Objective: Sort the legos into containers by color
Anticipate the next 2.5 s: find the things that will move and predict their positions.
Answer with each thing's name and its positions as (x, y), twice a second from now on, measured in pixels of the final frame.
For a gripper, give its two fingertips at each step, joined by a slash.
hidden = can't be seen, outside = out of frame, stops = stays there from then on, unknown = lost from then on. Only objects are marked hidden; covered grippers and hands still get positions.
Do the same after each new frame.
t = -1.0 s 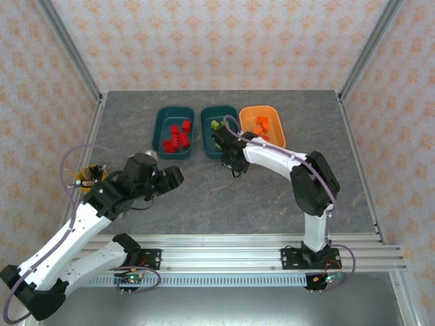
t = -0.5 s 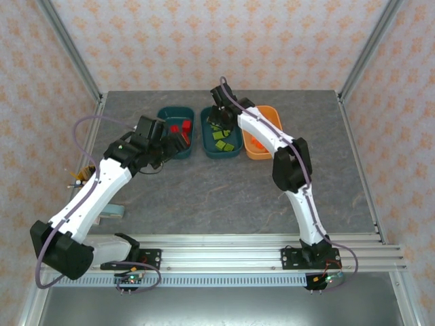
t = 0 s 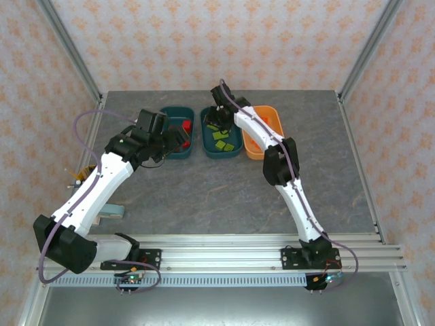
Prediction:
robot's left gripper: (166, 149)/(183, 137) (165, 149)/(182, 137) (155, 163)/(174, 152) (138, 175)/(163, 165) (114, 181)/(141, 176) (121, 165)/(146, 163)
robot's right gripper: (208, 123)/(215, 126) (205, 122)/(215, 126) (238, 126)/(251, 130) (289, 154)/(316, 163) (311, 166)/(336, 176) (303, 152)/(325, 161)

